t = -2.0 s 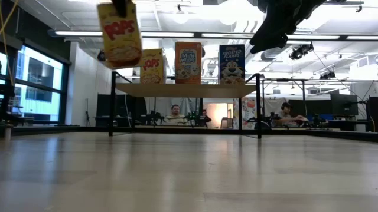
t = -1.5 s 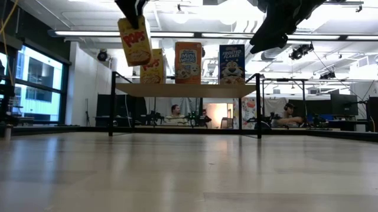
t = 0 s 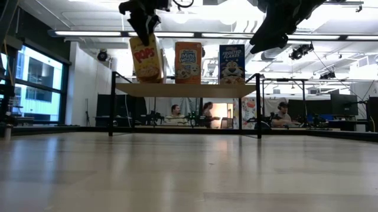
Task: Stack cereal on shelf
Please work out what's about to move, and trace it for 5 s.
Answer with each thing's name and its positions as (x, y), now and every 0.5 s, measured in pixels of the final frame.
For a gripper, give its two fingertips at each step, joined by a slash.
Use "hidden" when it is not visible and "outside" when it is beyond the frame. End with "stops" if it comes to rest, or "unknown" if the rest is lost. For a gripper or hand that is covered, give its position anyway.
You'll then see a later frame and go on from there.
robot's left gripper: (150, 46)/(146, 46) (150, 47)/(146, 47) (151, 51)/(147, 51) (152, 51)/(149, 51) (152, 51)/(149, 51) (153, 51)/(150, 51) (155, 46)/(152, 47) (151, 33)/(149, 33) outside outside (118, 12)/outside
robot's right gripper: (250, 44)/(251, 53) (250, 44)/(251, 53) (250, 44)/(251, 53) (250, 44)/(251, 53) (250, 44)/(251, 53) (250, 44)/(251, 53) (250, 44)/(251, 53) (250, 44)/(250, 52) (255, 31)/(254, 39) (284, 26)/(277, 37) (294, 30)/(286, 42)

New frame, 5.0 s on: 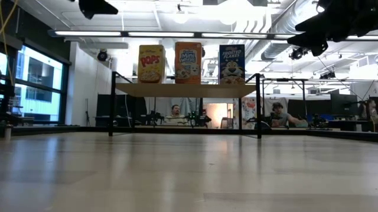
robot's left gripper: (118, 12)/outside (109, 28)/(98, 14) (100, 49)/(88, 38) (98, 53)/(85, 43) (94, 48)/(81, 38) (94, 51)/(81, 42) stops
robot's right gripper: (294, 30)/(286, 42) (294, 30)/(286, 42) (294, 30)/(286, 42) (294, 30)/(286, 42) (303, 16)/(296, 29) (296, 40)/(289, 52) (293, 52)/(287, 63) (292, 55)/(286, 65) stops

